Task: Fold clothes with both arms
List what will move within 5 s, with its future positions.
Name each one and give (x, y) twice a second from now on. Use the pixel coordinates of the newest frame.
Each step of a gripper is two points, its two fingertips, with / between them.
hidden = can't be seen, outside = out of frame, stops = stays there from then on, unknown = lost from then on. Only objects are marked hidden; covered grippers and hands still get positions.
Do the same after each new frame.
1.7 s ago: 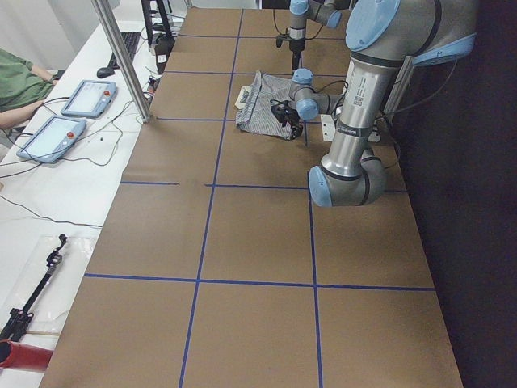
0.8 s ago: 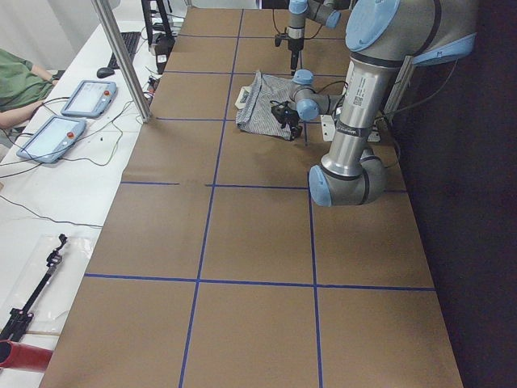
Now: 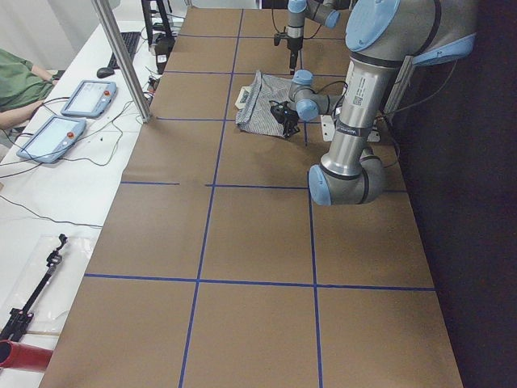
striped shirt: (267, 106) (264, 106) (260, 110) (256, 116) (252, 121) (244, 124) (239, 126) stops
robot's left gripper: (288, 139)/(284, 133) (283, 134)/(283, 133) (266, 137)/(266, 137) (236, 143)/(236, 143) (200, 140)/(200, 140) (187, 137)/(188, 137) (183, 140)/(184, 130) (198, 135)/(199, 119) (230, 129)/(231, 113) (238, 129)/(239, 113) (239, 130)/(240, 114)
robot's right gripper: (292, 76)/(294, 68) (290, 75)/(292, 67) (289, 74)/(291, 67) (289, 75)/(291, 68) (287, 76)/(289, 69) (285, 77)/(287, 70) (278, 77)/(281, 71) (268, 84)/(270, 77) (267, 100)/(266, 90) (269, 112)/(267, 100) (269, 112)/(267, 99)

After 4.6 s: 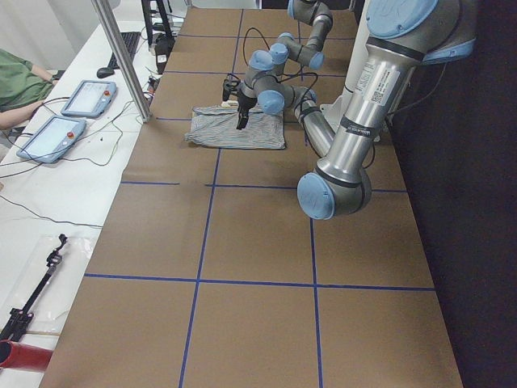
robot's right gripper: (269, 113)/(267, 100) (269, 112)/(267, 99) (269, 111)/(267, 98) (269, 110)/(266, 97) (268, 107)/(265, 94) (269, 109)/(266, 96) (273, 110)/(270, 97) (271, 107)/(269, 93) (270, 98)/(268, 85) (266, 102)/(263, 89) (261, 112)/(257, 98)

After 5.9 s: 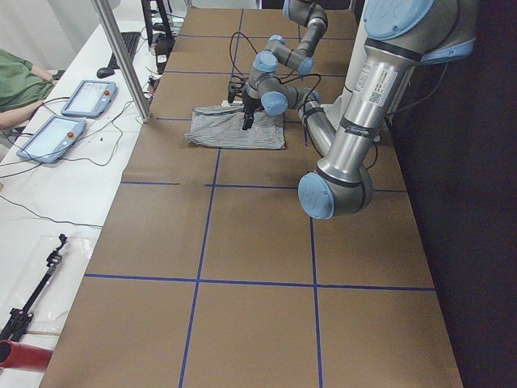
robot's right gripper: (261, 110)/(257, 96) (259, 107)/(256, 93) (257, 95)/(253, 81) (250, 93)/(247, 79) (231, 101)/(228, 87) (224, 107)/(220, 93) (225, 109)/(221, 95) (226, 111)/(223, 97) (227, 111)/(223, 97) (220, 99)/(216, 86) (209, 82)/(205, 69)

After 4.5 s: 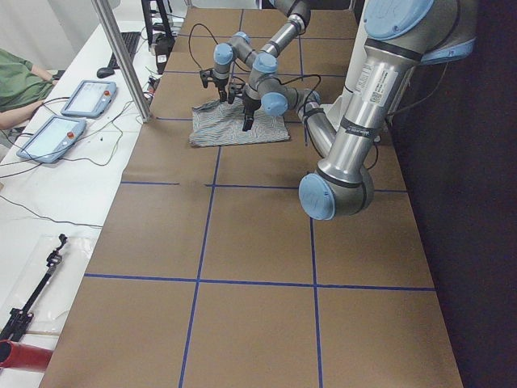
robot's left gripper: (244, 131)/(245, 114) (244, 130)/(245, 114) (254, 132)/(251, 116) (276, 135)/(268, 121) (281, 141)/(273, 129) (285, 142)/(276, 131) (288, 142)/(279, 132) (287, 141)/(281, 133) (286, 137)/(285, 136) stops
robot's right gripper: (220, 100)/(216, 86) (209, 82)/(205, 69) (213, 82)/(209, 70) (225, 81)/(222, 71) (229, 79)/(226, 70) (229, 79)/(226, 70) (229, 79)/(226, 69) (229, 79)/(226, 69) (231, 77)/(228, 68) (236, 79)/(234, 70) (257, 96)/(262, 87)

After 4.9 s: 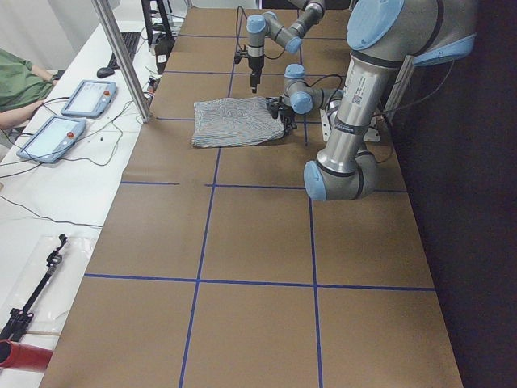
striped shirt: (239, 122) (240, 123) (241, 123) (242, 123) (242, 123) (242, 123) (246, 123) (252, 124) (258, 125) (258, 125) (254, 126)
robot's left gripper: (286, 134)/(286, 134) (288, 134)/(287, 134) (290, 133)/(289, 132) (290, 133)/(290, 132) (290, 132)/(290, 132) (290, 131)/(290, 131) (291, 131)/(291, 131) (293, 131)/(292, 130) (308, 131)/(308, 130) (307, 128)/(306, 127) (280, 125)/(280, 124)
robot's right gripper: (253, 93)/(256, 84) (270, 107)/(279, 99) (275, 111)/(285, 104) (274, 111)/(285, 103) (274, 111)/(284, 103) (276, 111)/(281, 107) (278, 109)/(279, 108) (280, 108)/(281, 108) (295, 106)/(295, 105) (297, 103)/(298, 103) (272, 102)/(273, 102)

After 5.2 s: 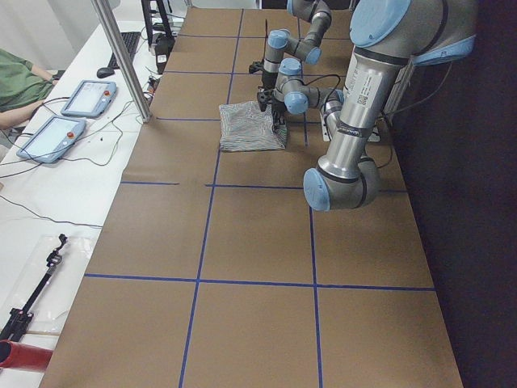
striped shirt: (252, 126) (247, 127) (243, 127) stops
robot's left gripper: (275, 127)/(275, 126) (249, 131)/(248, 130) (217, 143)/(214, 131) (214, 143)/(211, 126) (220, 141)/(217, 123) (221, 139)/(219, 122) (221, 139)/(219, 121) (216, 139)/(215, 122) (195, 157)/(200, 138) (183, 198)/(198, 179) (199, 238)/(213, 216)
robot's right gripper: (264, 107)/(265, 107) (237, 109)/(237, 108) (205, 105)/(212, 103) (206, 104)/(215, 97) (227, 116)/(228, 102) (227, 117)/(226, 103) (218, 106)/(215, 92) (206, 85)/(203, 72) (213, 46)/(211, 37) (235, 18)/(231, 11) (251, 14)/(247, 7)

